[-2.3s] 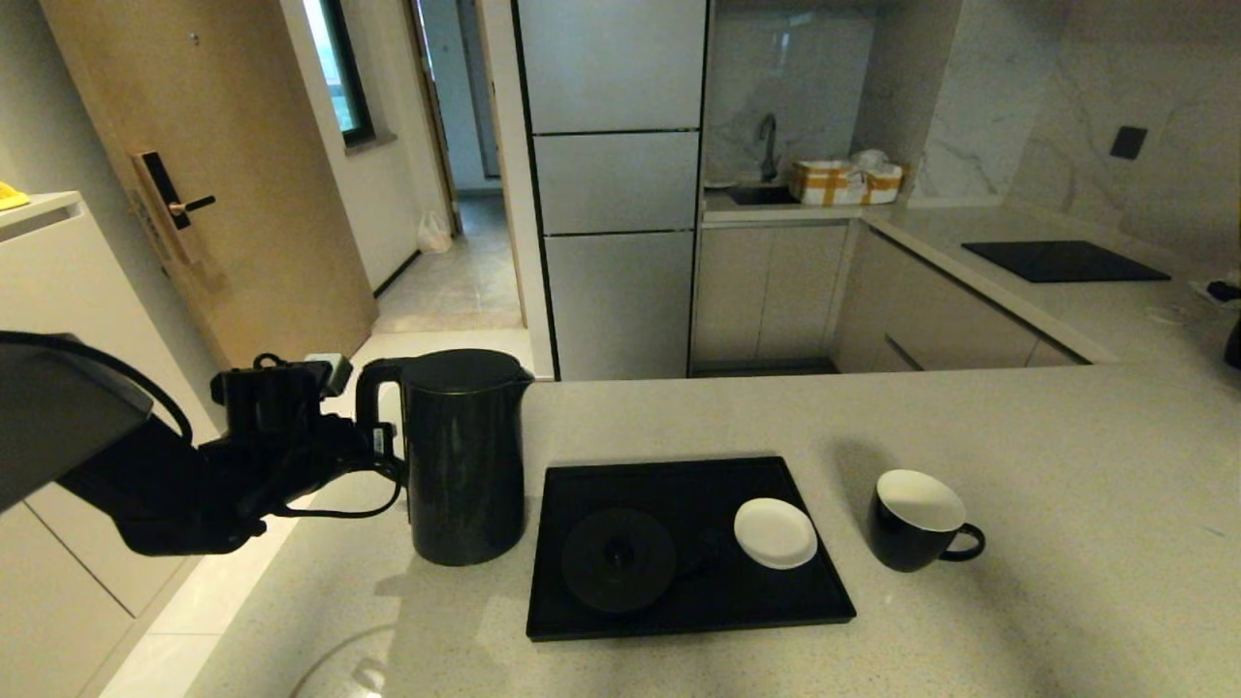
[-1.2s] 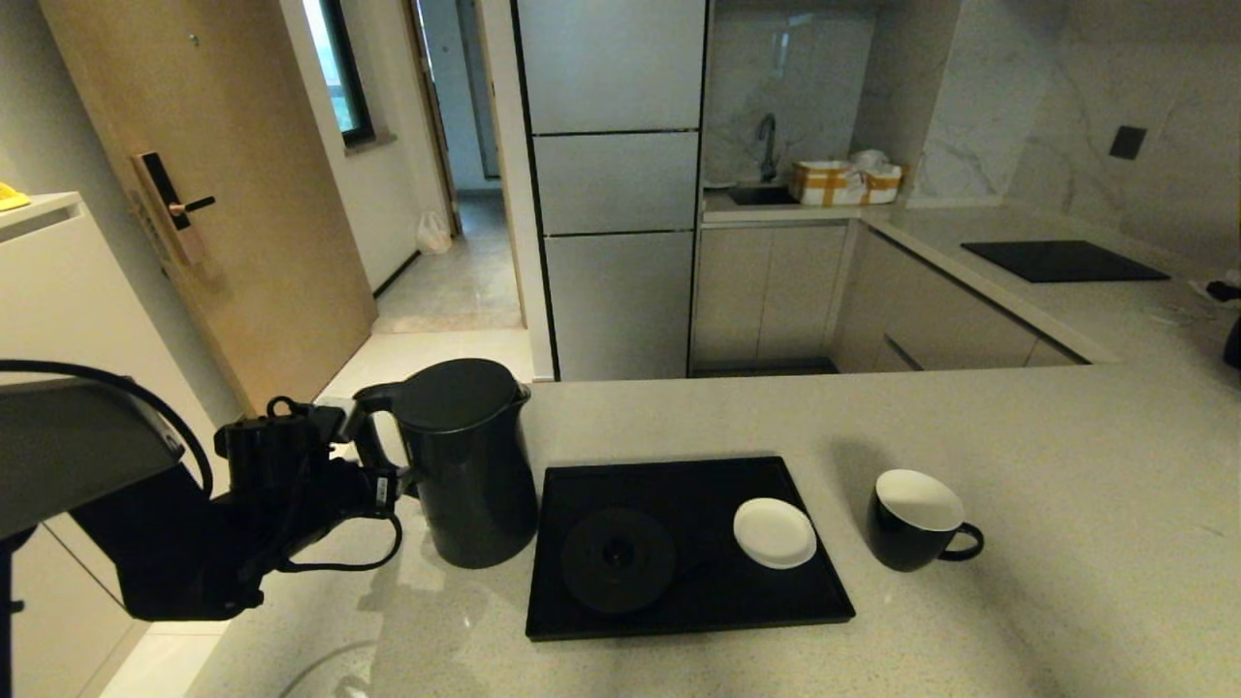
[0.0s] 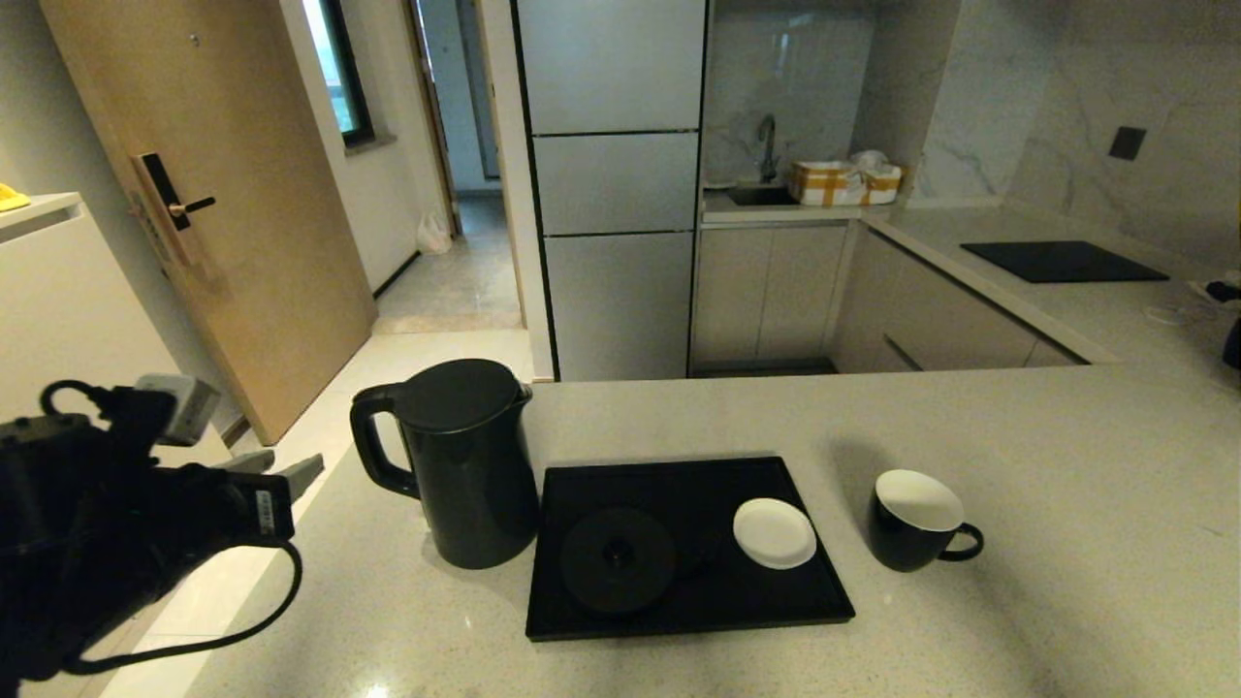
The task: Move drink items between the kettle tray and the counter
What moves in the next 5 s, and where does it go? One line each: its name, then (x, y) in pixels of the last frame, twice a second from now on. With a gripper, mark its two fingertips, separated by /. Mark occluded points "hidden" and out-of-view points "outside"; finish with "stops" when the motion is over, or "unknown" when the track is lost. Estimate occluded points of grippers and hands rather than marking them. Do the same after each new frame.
robot's left gripper: (263, 455)/(311, 458) outside outside outside outside stops
robot's right gripper: outside outside outside outside outside outside outside (1055, 568)/(1078, 570) (974, 601)/(1045, 600) (921, 621)/(1004, 615) (871, 584)/(954, 578)

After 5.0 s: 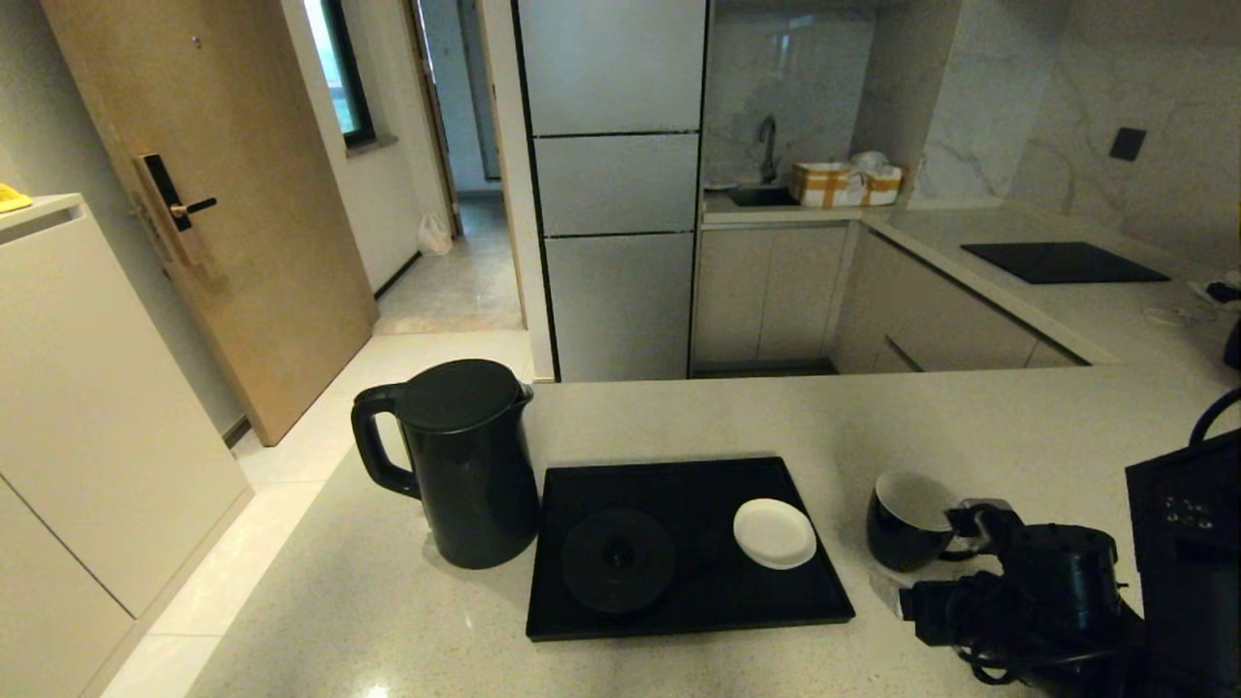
black mug with white interior: (919, 520) (919, 520) (919, 520) (919, 520) (919, 520) (919, 519) (917, 515) (914, 513) (911, 511) (892, 501) (851, 494)
robot's right gripper: (871, 584)/(954, 578) (856, 559)/(940, 554) (861, 567)/(946, 562) (862, 552)/(947, 549) (864, 536)/(949, 534) (861, 527)/(945, 528) (855, 516)/(938, 517) (857, 515)/(926, 517) (857, 517)/(924, 518) (839, 512)/(906, 510) (798, 504)/(865, 498)

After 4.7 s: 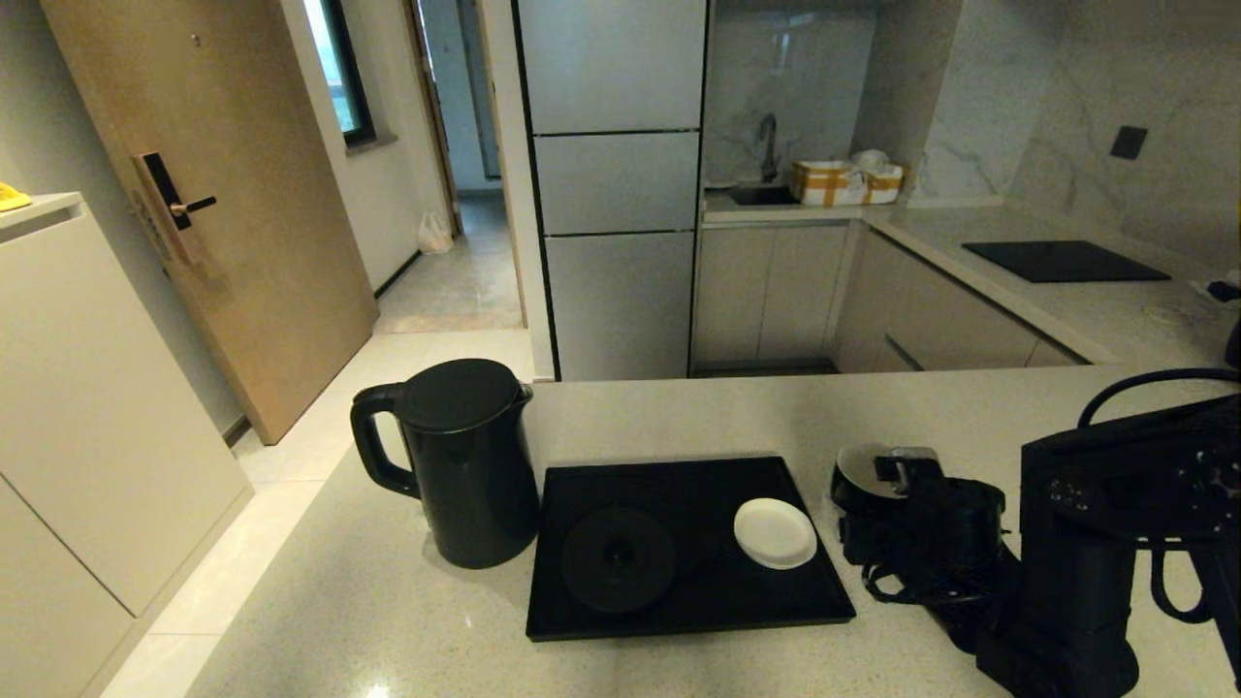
black mug with white interior: (882, 496) (836, 492) (804, 501) (796, 511) stops
robot's right gripper: (828, 508)/(895, 504) (789, 506)/(855, 498) (755, 511)/(820, 500) (750, 532)/(813, 518) (745, 534)/(819, 518) (753, 554)/(830, 534) (765, 576)/(844, 552) (821, 554)/(863, 542) (987, 469)/(990, 469) outside outside

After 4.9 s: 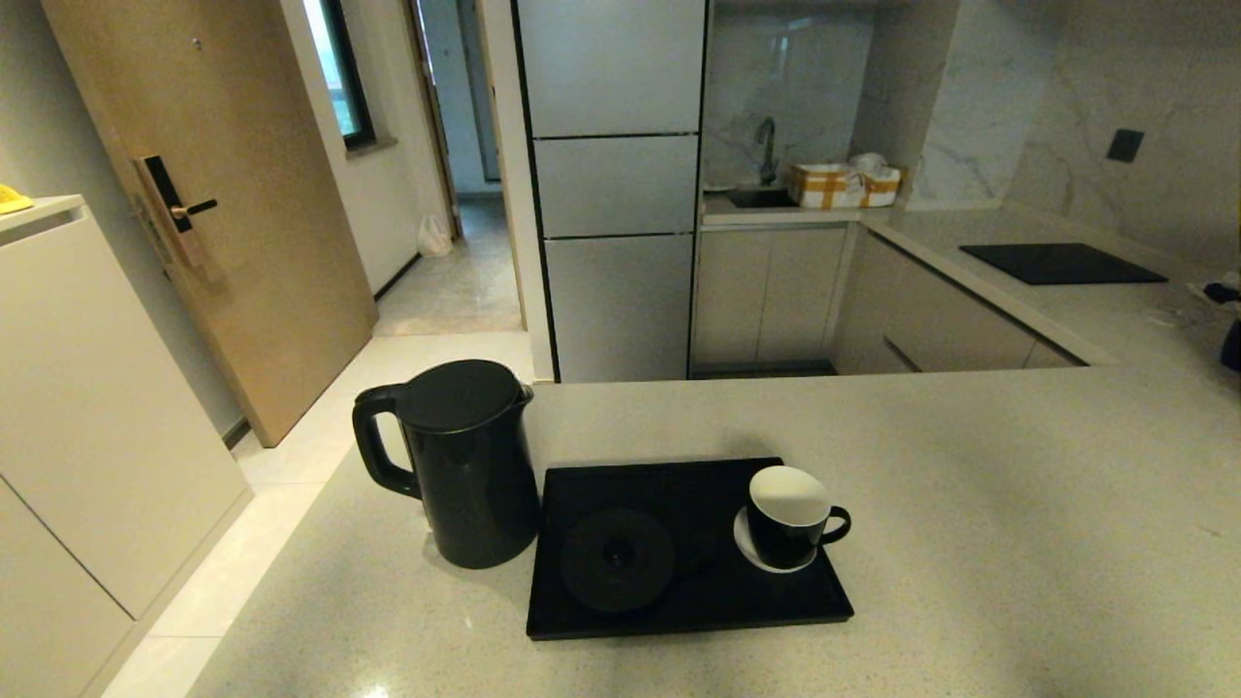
robot's left gripper: outside outside outside outside outside (89, 575)/(96, 575) (268, 545)/(310, 548) (305, 481)/(381, 486) (306, 472)/(393, 474) (311, 464)/(399, 465) (305, 438)/(393, 436)

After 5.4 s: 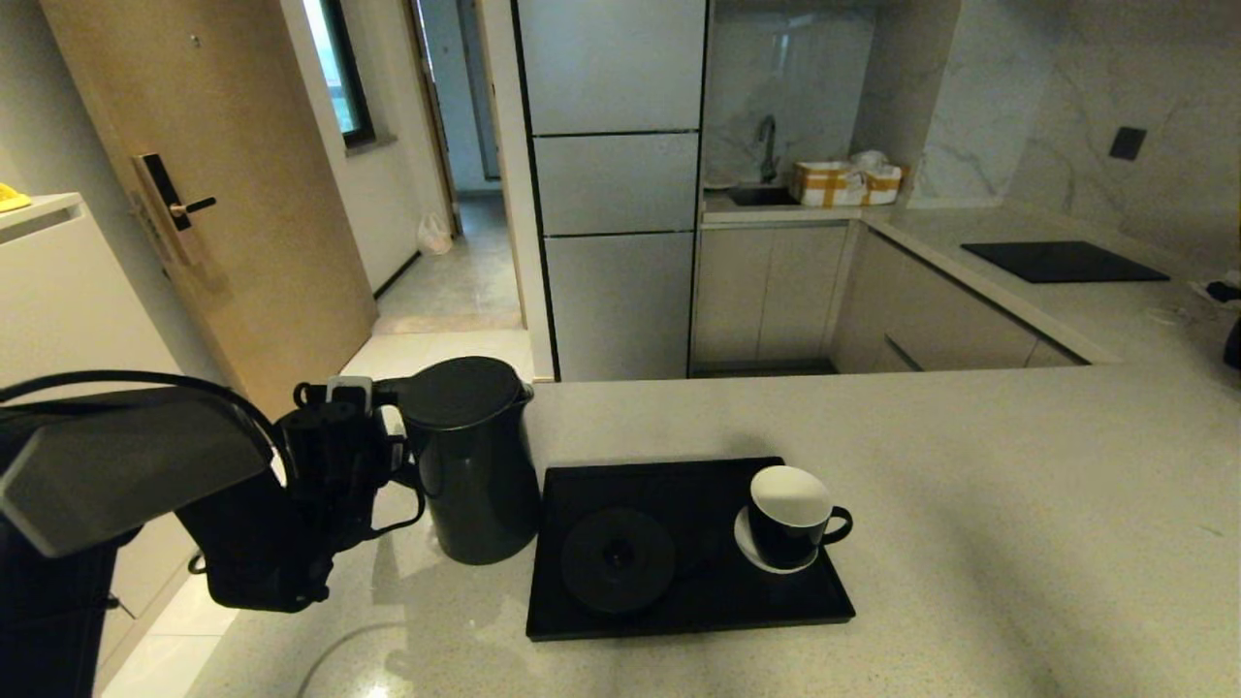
black electric kettle: (463, 459) (458, 438) (461, 451) (477, 427) (542, 444) (592, 472) (609, 483) stops
robot's left gripper: (318, 431)/(394, 430) (347, 429)/(373, 429) (354, 423)/(376, 423) (355, 382)/(381, 381) (429, 398)/(455, 397) (475, 434)/(500, 433) (495, 446)/(516, 445) (495, 465)/(516, 465) (481, 453)/(503, 454) (480, 450)/(502, 451) (494, 457)/(516, 459)

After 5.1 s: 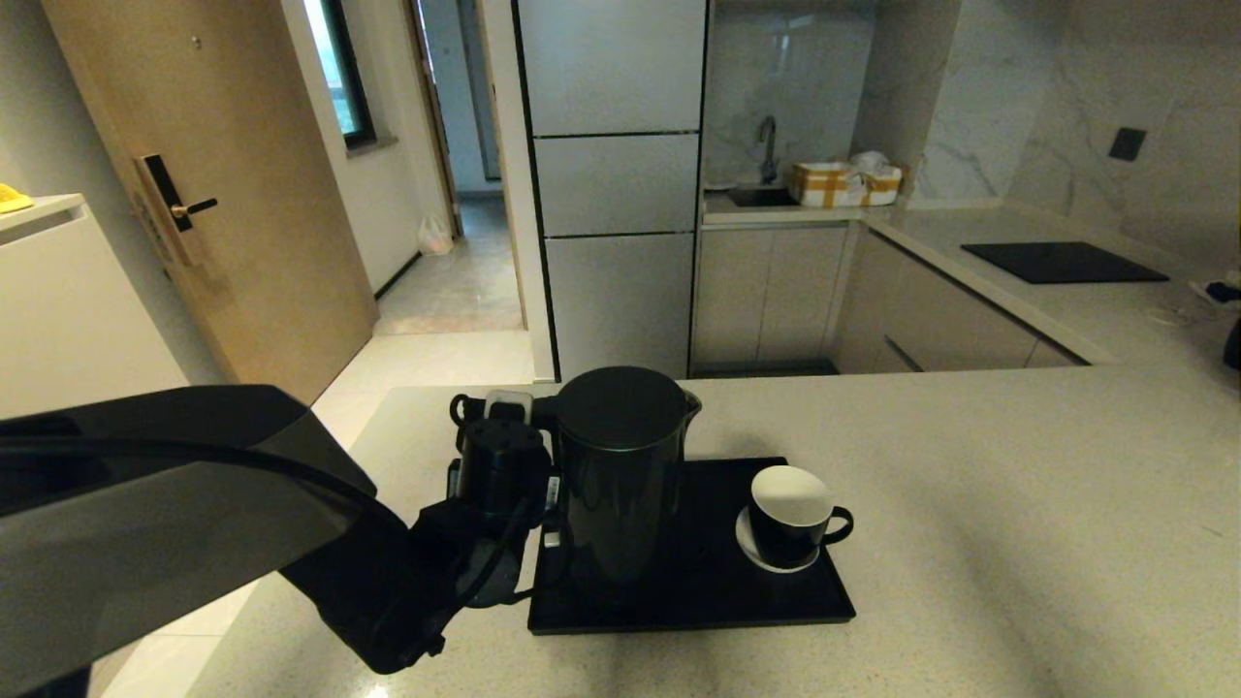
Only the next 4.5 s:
robot's left gripper: (495, 456)/(516, 458) (488, 467)/(510, 469) (457, 475)/(514, 479) (458, 463)/(537, 470) (455, 465)/(546, 474) (417, 487)/(519, 501) (339, 476)/(446, 489) (106, 465)/(115, 465) outside outside

